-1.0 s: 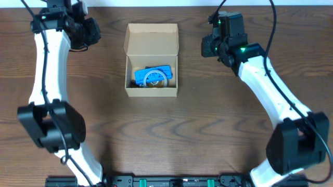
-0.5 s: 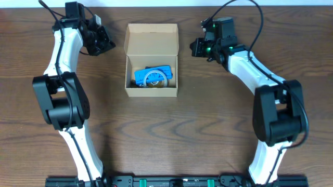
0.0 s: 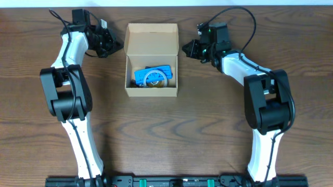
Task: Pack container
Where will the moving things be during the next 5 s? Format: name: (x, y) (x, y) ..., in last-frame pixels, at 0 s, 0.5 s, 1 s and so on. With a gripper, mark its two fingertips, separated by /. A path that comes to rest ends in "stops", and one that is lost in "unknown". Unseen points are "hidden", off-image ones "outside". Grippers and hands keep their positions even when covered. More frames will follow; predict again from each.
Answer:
cardboard box with hinged lid: (151, 60) (151, 60) (151, 62) (151, 64) (152, 69) (152, 76) stops
robot's left gripper: (123, 46)/(123, 46) (130, 43)/(131, 42) (133, 41)/(133, 40) (129, 40)/(129, 40) (125, 50)/(126, 50) (118, 54)/(118, 53) (113, 55)/(114, 55) (111, 54)/(112, 54) (90, 44)/(115, 37) (79, 58)/(109, 53) (79, 119)/(110, 117)
robot's right gripper: (183, 47)/(183, 47) (177, 40)/(177, 40) (173, 35)/(173, 35) (175, 34)/(175, 34) (170, 42)/(170, 42) (149, 74)/(149, 74) (151, 82)/(151, 82) (149, 80)/(150, 80) (147, 76)/(169, 59) (200, 101)/(227, 82) (216, 126)/(243, 106)

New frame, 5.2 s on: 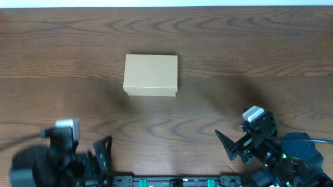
robot's left gripper: (79, 138)/(111, 136) (65, 161)/(97, 155) (65, 131)/(99, 128) (75, 124)/(105, 125) (83, 121)/(110, 123) (79, 124)/(106, 121) stops
robot's right gripper: (216, 131)/(243, 111) (219, 143)/(244, 124) (220, 144)/(245, 125) (220, 144)/(245, 125) (220, 144)/(245, 125) (220, 144)/(244, 125) (220, 144)/(245, 125) (223, 132)/(250, 118) (225, 127)/(252, 120) (225, 127)/(251, 123) (225, 128)/(251, 123)

